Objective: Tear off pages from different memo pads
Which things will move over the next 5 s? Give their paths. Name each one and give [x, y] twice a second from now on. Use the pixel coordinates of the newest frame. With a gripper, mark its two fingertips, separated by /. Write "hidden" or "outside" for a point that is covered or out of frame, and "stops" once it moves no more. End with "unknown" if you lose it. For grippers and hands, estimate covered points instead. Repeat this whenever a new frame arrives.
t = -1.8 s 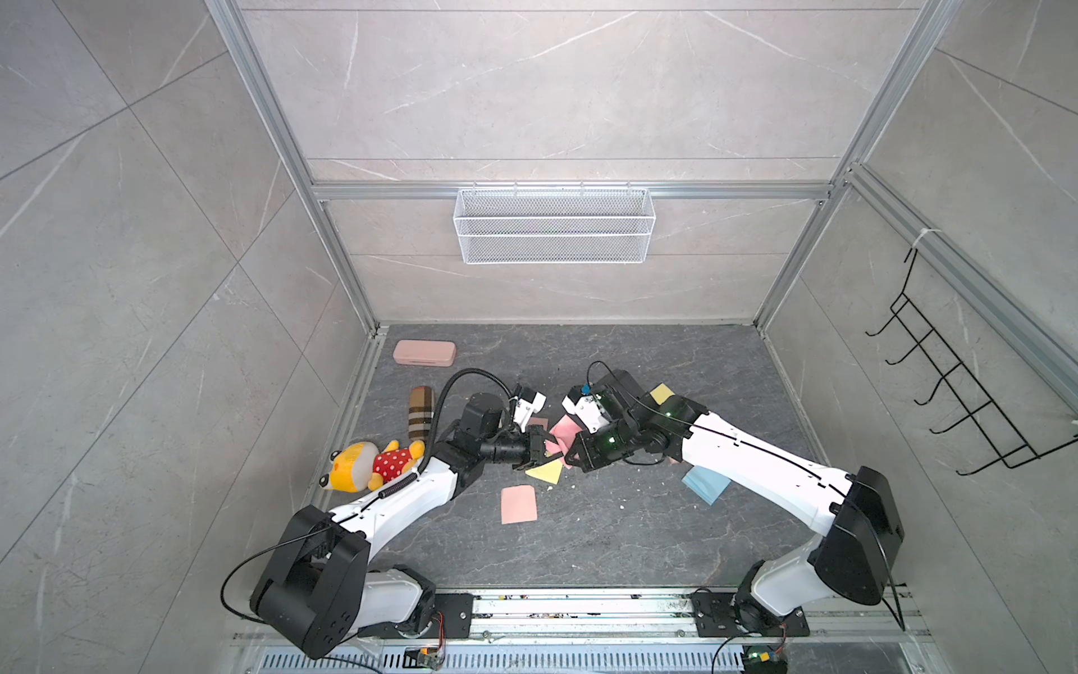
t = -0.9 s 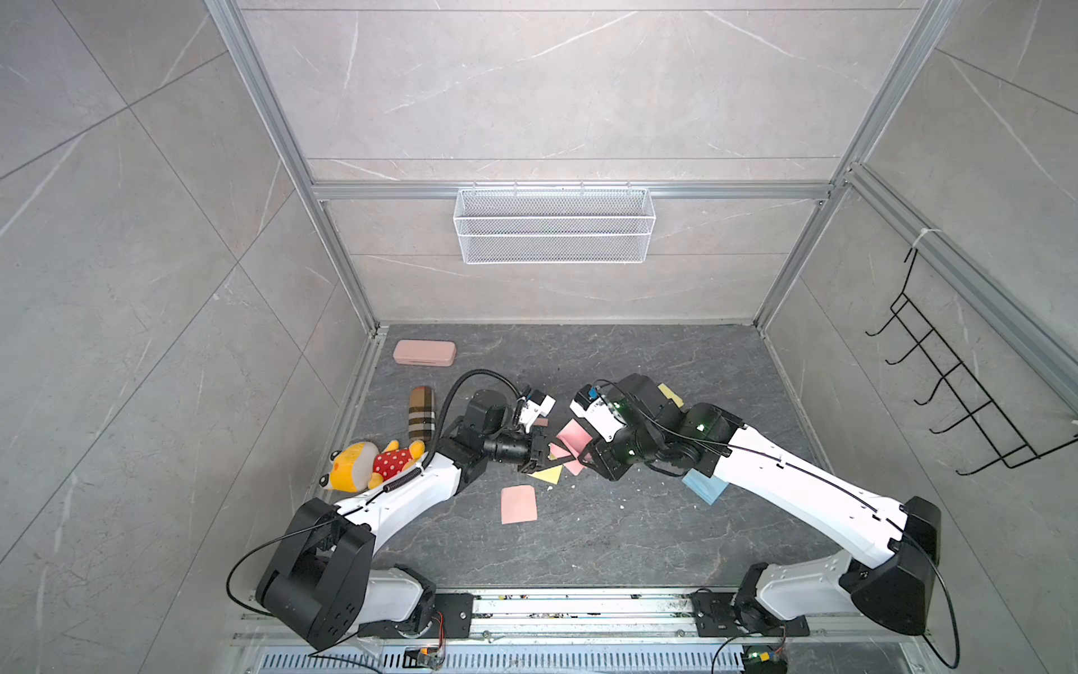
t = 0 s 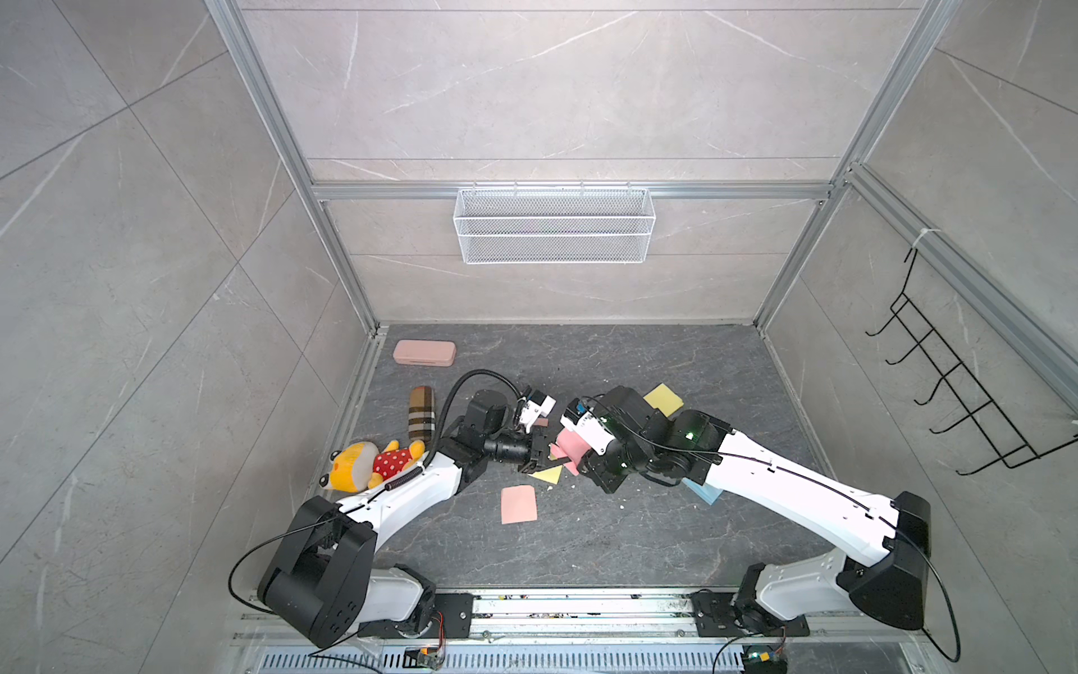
robot's right gripper: [579, 470]/[586, 462] [577, 467]/[585, 458] [572, 461]/[580, 452] [571, 462]/[580, 452] [568, 464]/[579, 452] [572, 455]/[572, 454] [576, 453]/[577, 452] [589, 448]/[594, 442] [578, 463]/[594, 446] [570, 464]/[583, 451] [580, 453]/[584, 449]

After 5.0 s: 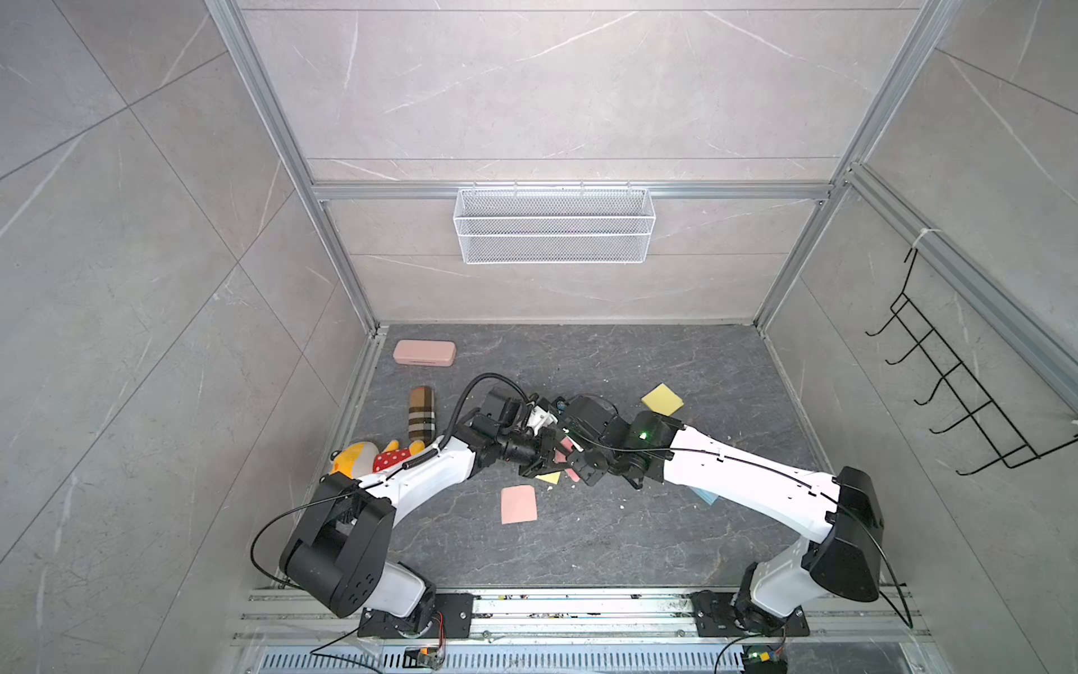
bright pink memo pad: [571, 457] [571, 453] [545, 443] [523, 439] [557, 434] [573, 440] stops
bright pink page: [569, 450] [574, 447] hidden [581, 492] stops
salmon memo pad: hidden hidden [680, 447] [680, 447] [680, 447] [680, 447] [680, 447] [653, 450] [637, 458] [631, 458] [627, 454]
salmon page: hidden hidden [680, 447] [680, 447] [680, 447] [680, 447] [680, 447] [653, 450] [637, 458] [631, 458] [627, 454]
robot's left gripper: [577, 465]/[578, 465] [571, 465]/[572, 464] [549, 454]/[550, 453] [516, 451]/[517, 450] [568, 432]/[569, 431] [564, 444]/[582, 436] [546, 443]/[574, 437] [574, 425]/[600, 421] [607, 458]/[633, 458] [614, 463]/[630, 463] [612, 464]/[620, 463]
robot's right gripper: [581, 452]/[584, 449] [594, 438]/[595, 438] [606, 439]/[607, 438] [580, 481]/[580, 481] [586, 466]/[603, 467] [642, 438]/[665, 442] [672, 429]/[700, 439] [643, 434]/[668, 441] [648, 457]/[669, 466] [637, 463]/[646, 467] [637, 459]/[639, 460]

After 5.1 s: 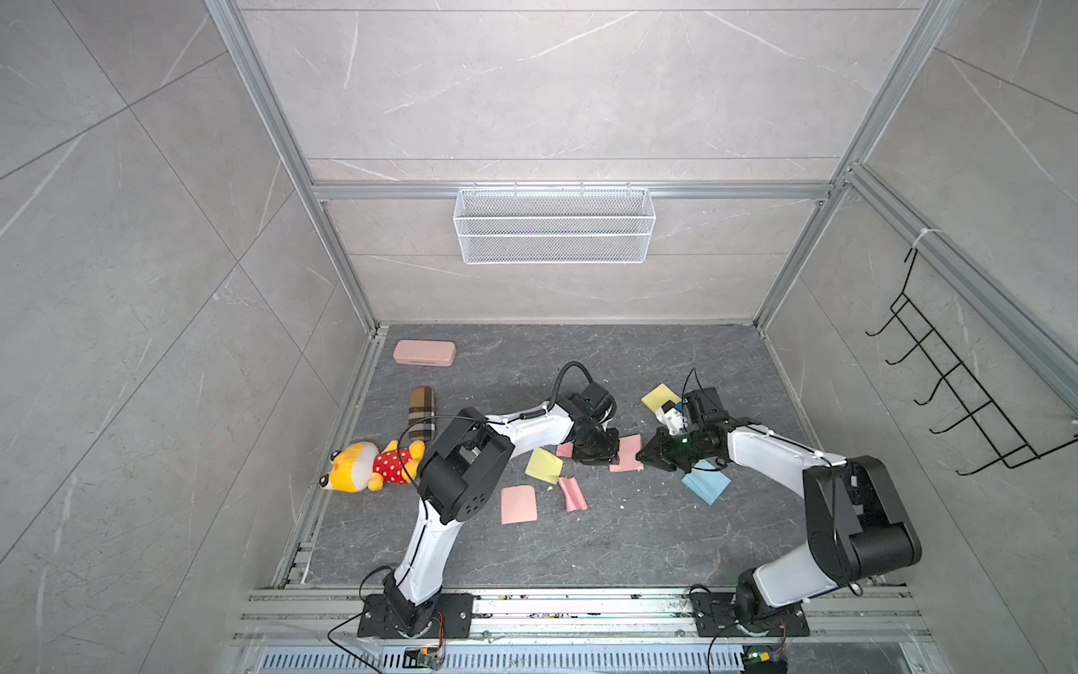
salmon memo pad: [627, 453] [616, 450] [606, 445] [595, 438] [588, 441] [589, 450] [590, 457] [592, 461] stops
salmon page: [627, 453] [616, 450] [606, 445] [595, 438] [588, 441] [589, 450] [590, 457] [592, 461] stops
robot's left gripper: [611, 464]/[620, 463] [583, 435]/[602, 430] [577, 438]/[593, 426] [588, 428]/[592, 424] [581, 430]/[583, 428] [586, 440]/[588, 438] [588, 442]/[590, 440] stops
robot's right gripper: [637, 458]/[638, 459] [631, 451]/[632, 452] [621, 451]/[622, 452] [612, 443]/[612, 445] [605, 458]/[622, 456] [583, 474]/[603, 459] [587, 469]/[600, 460] [582, 469]/[597, 460] [587, 460]/[595, 455] [586, 466]/[595, 459] [592, 458]/[592, 457]

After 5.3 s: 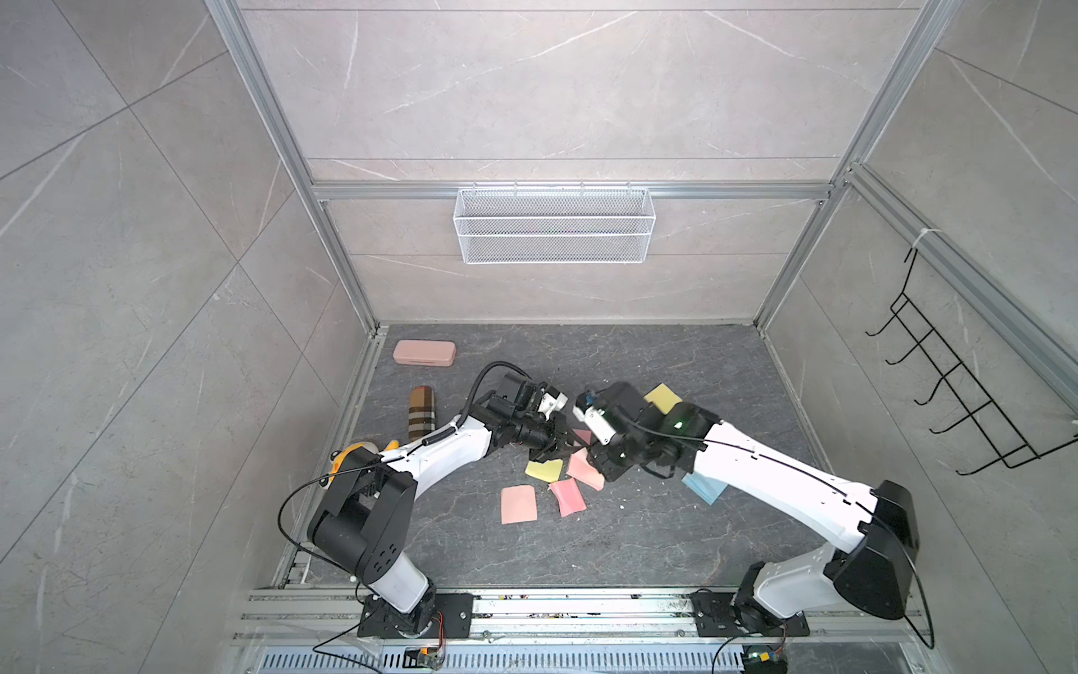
robot's right gripper: [589, 462]/[600, 453] [587, 474]/[598, 464] [588, 475]/[592, 472] [589, 475]/[589, 474] [588, 476]/[589, 476] [609, 460]/[616, 455] [600, 492]/[613, 476] [596, 482]/[605, 471] [592, 480]/[603, 467] [595, 469]/[596, 468] [598, 457]/[599, 456]

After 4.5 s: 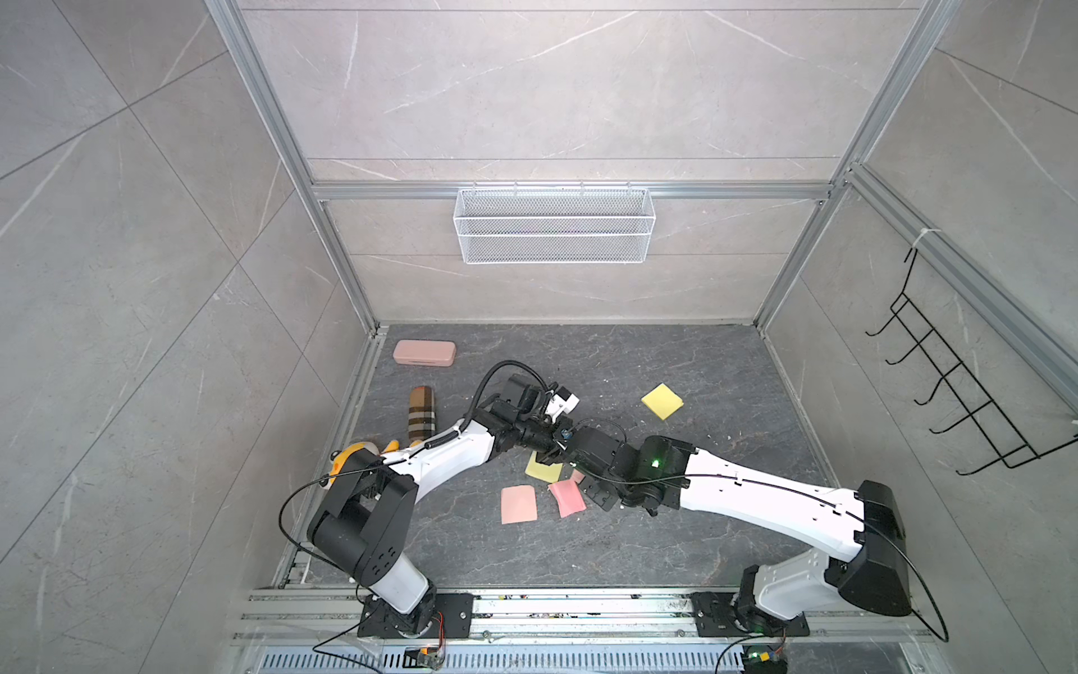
salmon memo pad: [588, 473] [582, 463] [578, 458] [584, 454] [575, 436] [569, 417] [596, 421] [604, 430] [612, 440] stops
salmon page: [588, 473] [582, 463] [578, 457] [584, 450] hidden hidden [621, 510] stops
blue memo pad: hidden hidden [706, 482] [706, 482] [706, 482] [706, 482] [706, 482] [706, 482] [706, 482] [691, 473] [677, 464]
robot's left gripper: [594, 456]/[596, 454] [569, 446]/[582, 438] [561, 450]/[579, 452] [583, 453]/[585, 454] [568, 445]/[570, 445] [562, 416]/[564, 415] [600, 427]/[603, 426] [610, 440]/[616, 439] [590, 435]/[611, 436] [657, 451]/[678, 457] [648, 446]/[668, 448]
robot's right gripper: [595, 469]/[596, 468] [598, 457]/[599, 456] [598, 440]/[599, 439] [602, 432]/[602, 431] [643, 406]/[644, 405] [630, 488]/[630, 488] [609, 490]/[626, 489] [661, 443]/[682, 448] [703, 459]/[736, 478] [692, 468]/[715, 488] [679, 461]/[698, 474]

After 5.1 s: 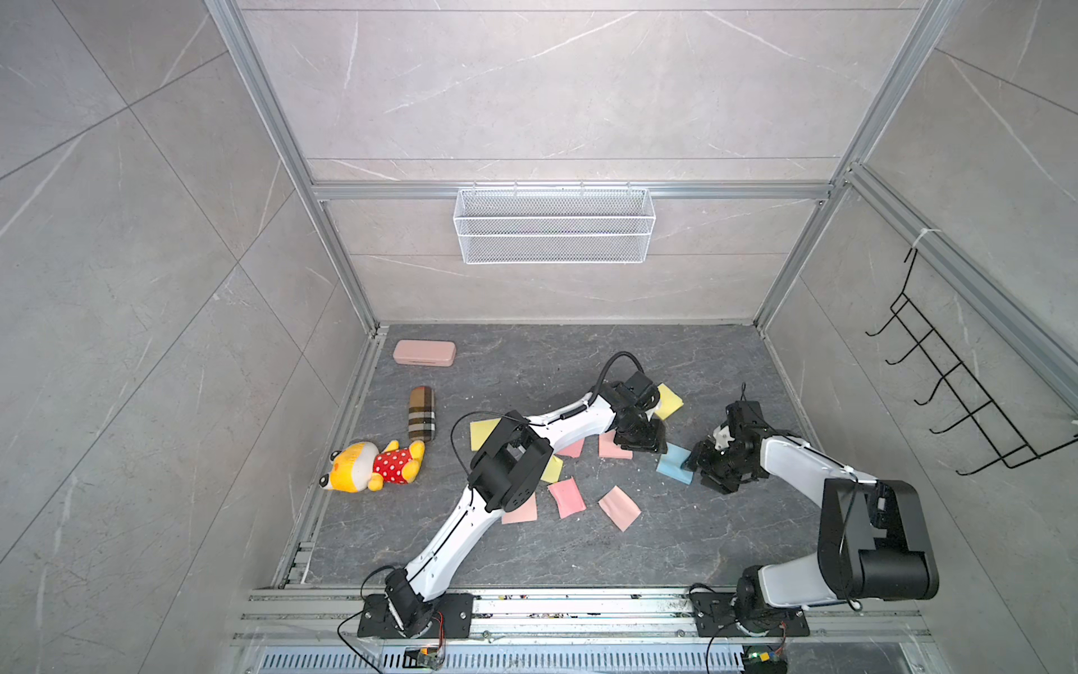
blue memo pad: [677, 463] [675, 463] [670, 462] [635, 451] [612, 445] [600, 445] [598, 449] [598, 451] [598, 453] [596, 461] [598, 466]
robot's left gripper: [649, 450]/[668, 452] [659, 466]/[666, 467] [650, 466]/[657, 466] [595, 428]/[609, 418] [608, 433]/[612, 431] [593, 428]/[595, 427] [598, 431]/[600, 430] [600, 435]/[602, 433] [600, 436]/[602, 434] [601, 443]/[603, 442] [598, 447]/[600, 445]
robot's right gripper: [681, 467]/[700, 481] [679, 473]/[687, 479] [676, 471]/[678, 473] [633, 456]/[635, 458] [623, 455]/[624, 456] [622, 452]/[636, 451] [596, 467]/[610, 455] [599, 459]/[611, 450] [596, 466]/[607, 455] [599, 459]/[601, 458] [590, 468]/[598, 463]

